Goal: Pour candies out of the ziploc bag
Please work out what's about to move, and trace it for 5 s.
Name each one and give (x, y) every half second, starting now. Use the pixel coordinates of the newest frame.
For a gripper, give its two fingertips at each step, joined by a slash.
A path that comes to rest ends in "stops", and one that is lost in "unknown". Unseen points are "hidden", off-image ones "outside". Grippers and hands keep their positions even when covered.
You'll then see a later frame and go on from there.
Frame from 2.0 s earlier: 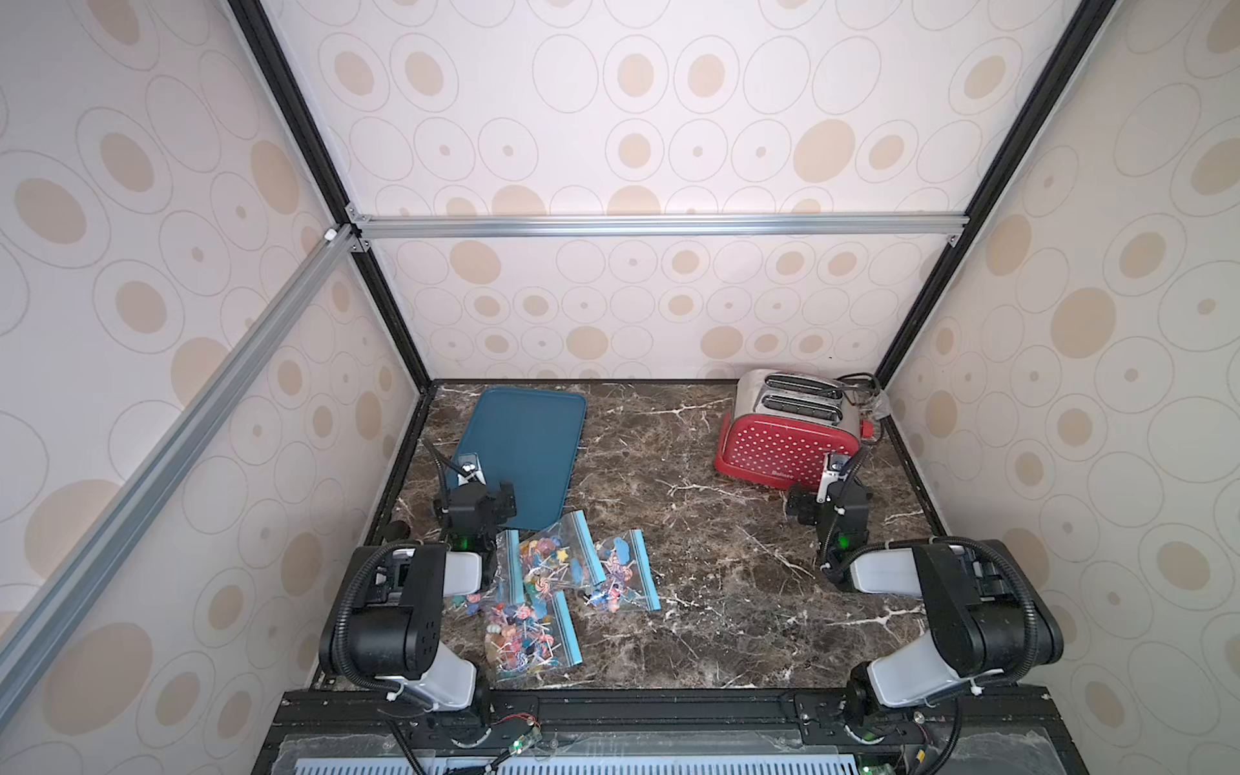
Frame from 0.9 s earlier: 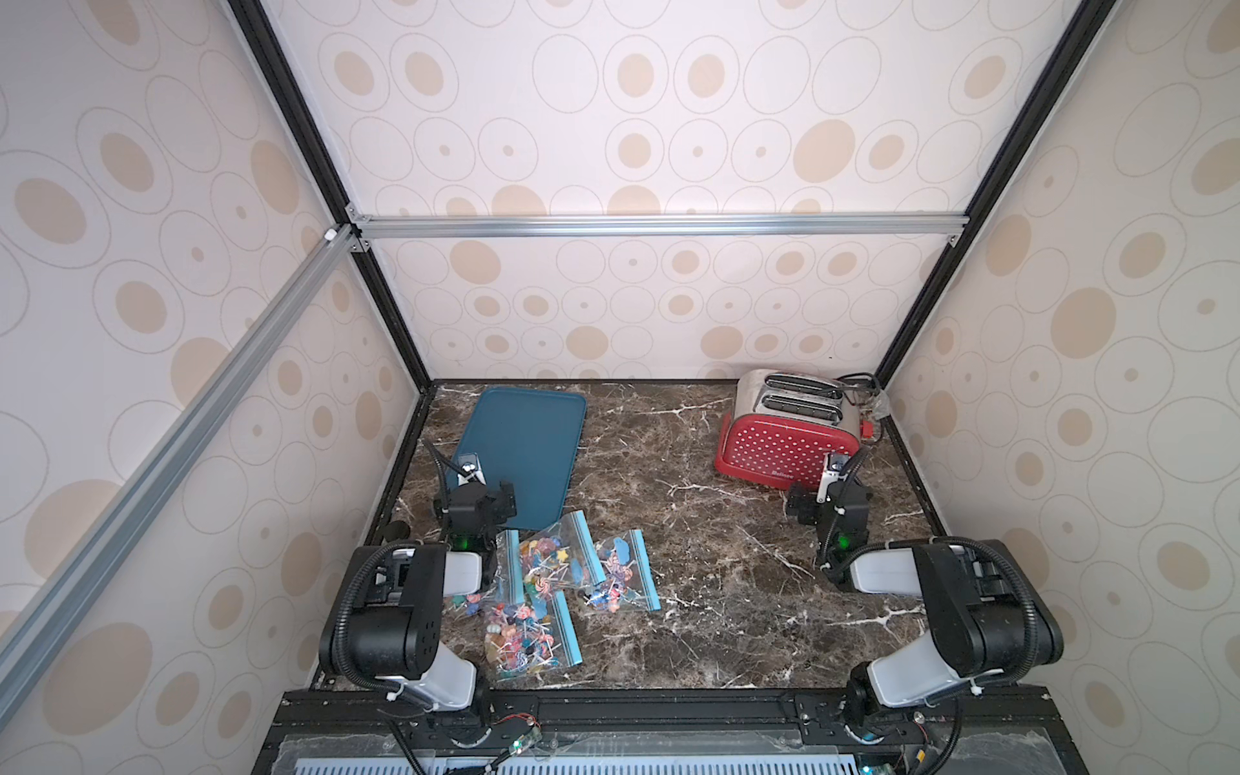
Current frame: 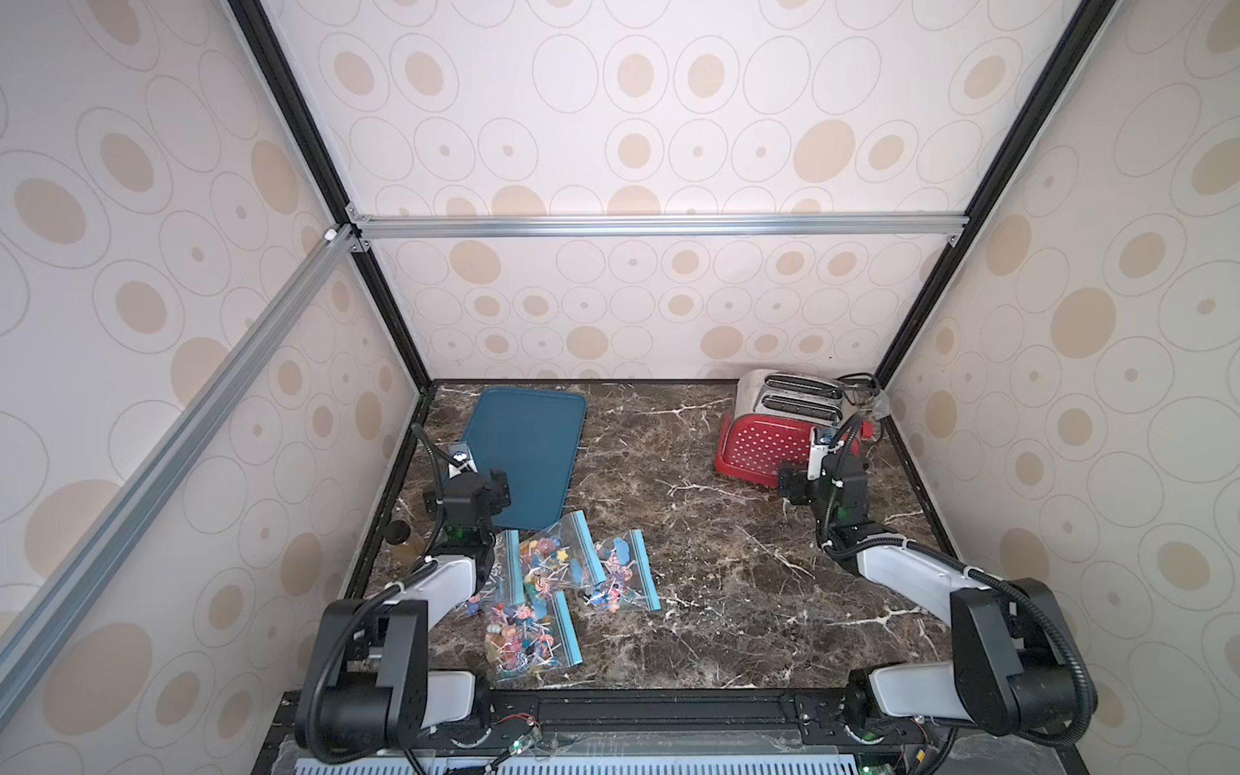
teal tray: (512, 455) (512, 455) (512, 455) (512, 455) (512, 455) (512, 455) (512, 455) (512, 455) (531, 454) (557, 471) (568, 484)
ziploc bag of colourful candies: (560, 556) (560, 556) (560, 556) (560, 556) (554, 558) (554, 558) (554, 558) (554, 558) (554, 558) (553, 573) (552, 583)
robot's left gripper: (441, 481)/(491, 471) (487, 474)/(529, 468) (586, 498)/(626, 509) (597, 555)/(622, 555) (571, 554)/(596, 549) (546, 453)/(579, 446) (564, 452)/(587, 452) (574, 450)/(575, 450) (592, 456)/(592, 456) (622, 504)/(622, 504) (583, 463)/(611, 476)
robot's right gripper: (789, 459)/(838, 458) (734, 481)/(767, 474) (724, 548)/(746, 547) (698, 564)/(711, 564) (651, 570)/(662, 570) (666, 554)/(679, 552) (689, 548)/(705, 546) (694, 548)/(709, 546) (718, 543)/(732, 543) (743, 535)/(760, 540) (689, 497)/(710, 495)

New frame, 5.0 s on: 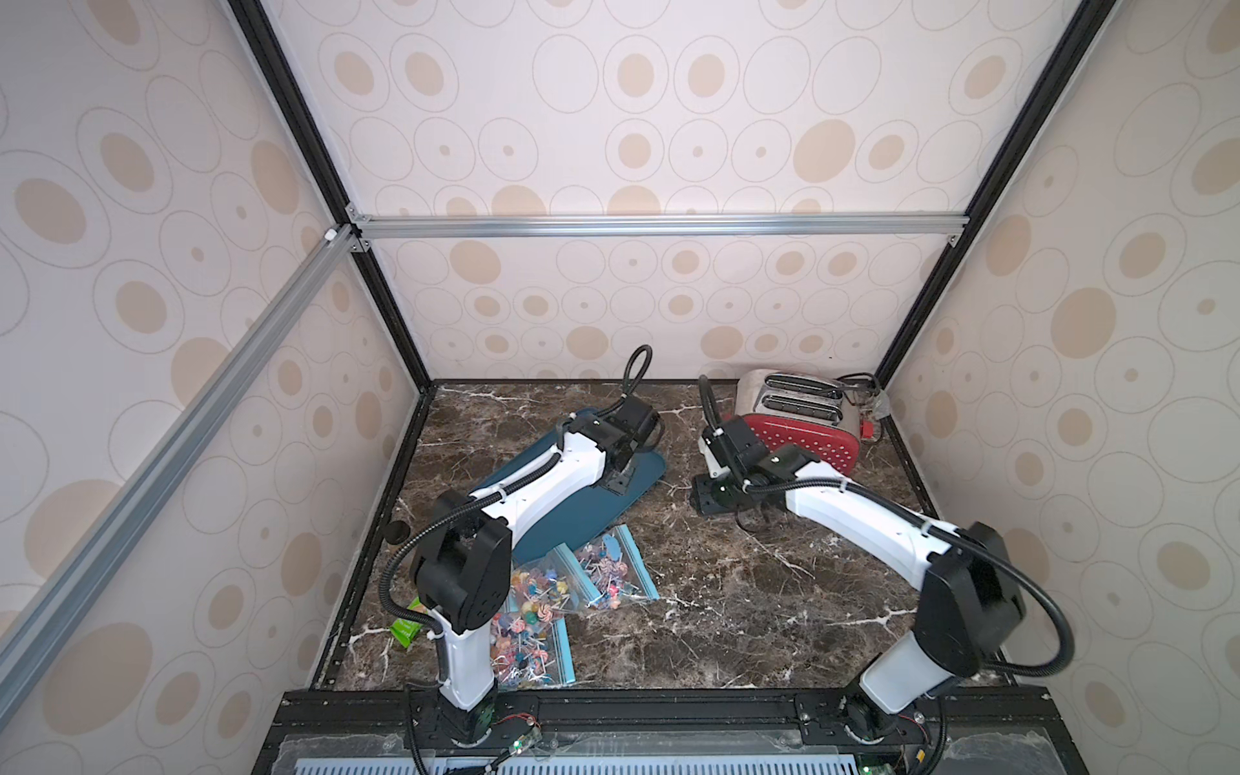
teal tray: (568, 484) (568, 484) (568, 484) (575, 448) (616, 451) (628, 451) stops
robot's left gripper: (583, 463)/(611, 476) (491, 495)/(519, 486) (475, 521)/(502, 509) (475, 530)/(502, 518) (489, 519)/(515, 509) (495, 508)/(522, 498) (509, 509)/(535, 501) (493, 510)/(521, 502) (553, 557)/(578, 555) (577, 568)/(594, 567) (546, 586)/(561, 584)
robot's right gripper: (689, 497)/(710, 495) (639, 442)/(659, 437) (647, 454)/(661, 450) (666, 453)/(666, 453) (705, 475)/(706, 475) (716, 480)/(716, 480) (714, 480)/(719, 480) (711, 482)/(735, 479) (690, 563)/(705, 561) (664, 568)/(665, 568) (603, 566)/(606, 566)

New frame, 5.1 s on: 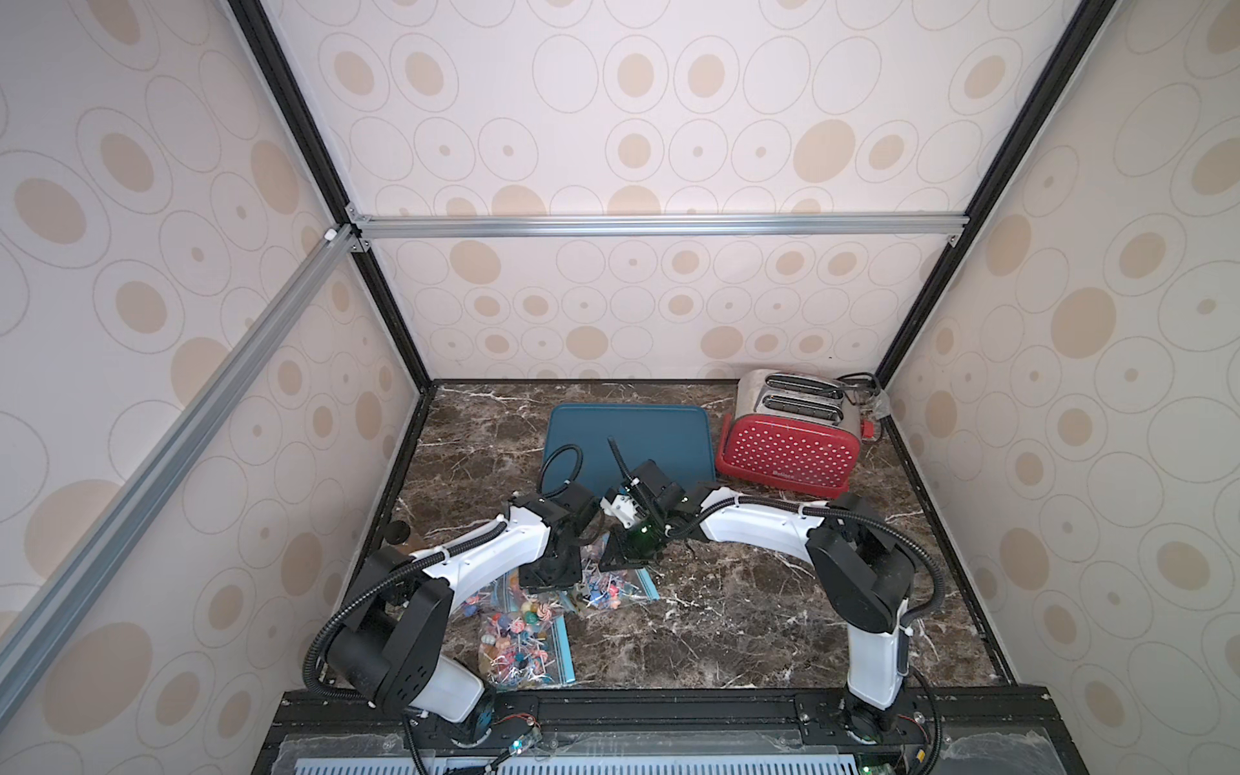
ziploc bag of pink and blue candies: (618, 572) (622, 570) (634, 566) (643, 564) (645, 564) (645, 564) (645, 565) (642, 568) (634, 572) stops
robot's left gripper: (543, 588)/(559, 586) (556, 584)/(572, 582) (583, 573)/(600, 572) (590, 560)/(616, 560) (613, 551)/(616, 551) (595, 562)/(595, 562) (618, 537)/(623, 537) (658, 555)/(660, 555) (625, 569)/(626, 570) (629, 550)/(635, 551) (652, 566)/(670, 566)
robot's right gripper: (597, 568)/(600, 568) (605, 572)/(609, 572) (664, 551)/(672, 552) (694, 548)/(708, 549) (713, 549)/(725, 550) (697, 561)/(707, 563) (713, 549)/(722, 551) (734, 550)/(742, 552) (731, 551)/(739, 554) (736, 548)/(744, 550) (742, 544)/(752, 547)

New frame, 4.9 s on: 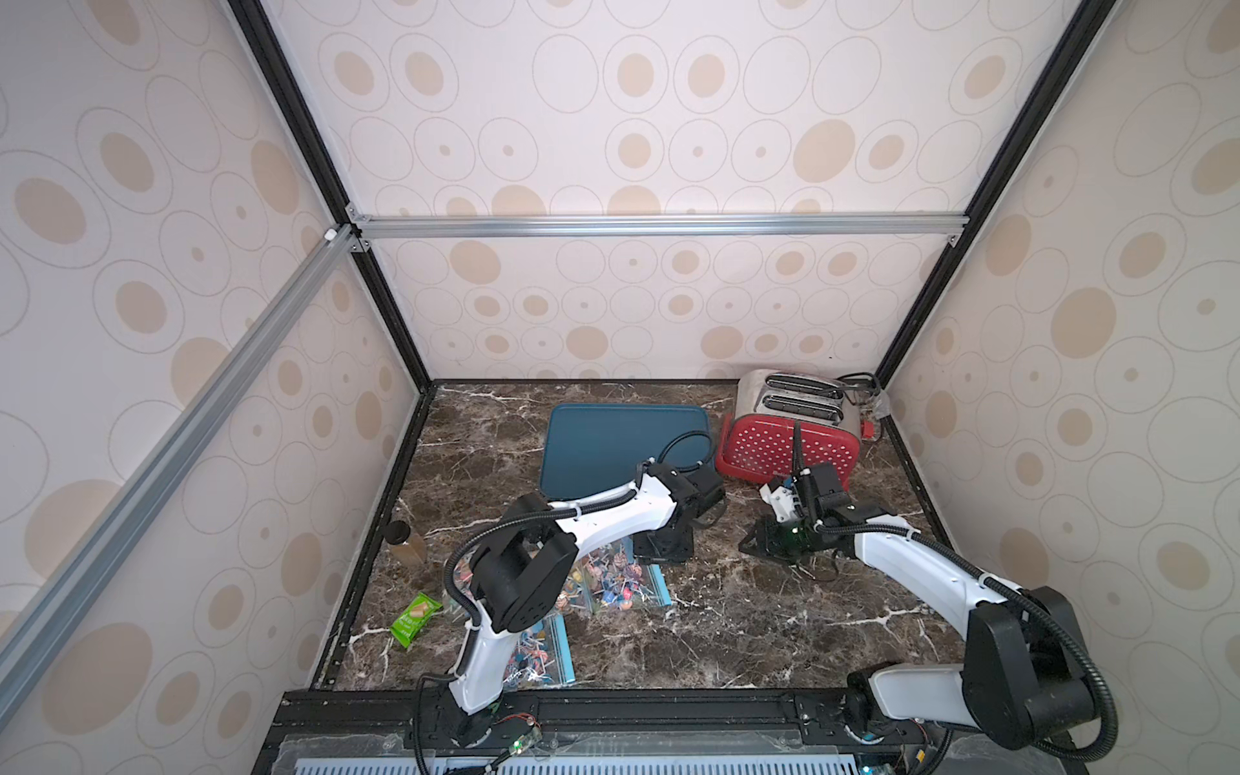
robot's right gripper: (741, 544)/(751, 547) (741, 542)/(751, 545) (743, 542)/(753, 546) (745, 543)/(755, 546) (743, 544)/(753, 547) (707, 550)/(717, 553) (667, 562)/(674, 564) (662, 566)/(668, 568) (658, 565)/(662, 566) stops

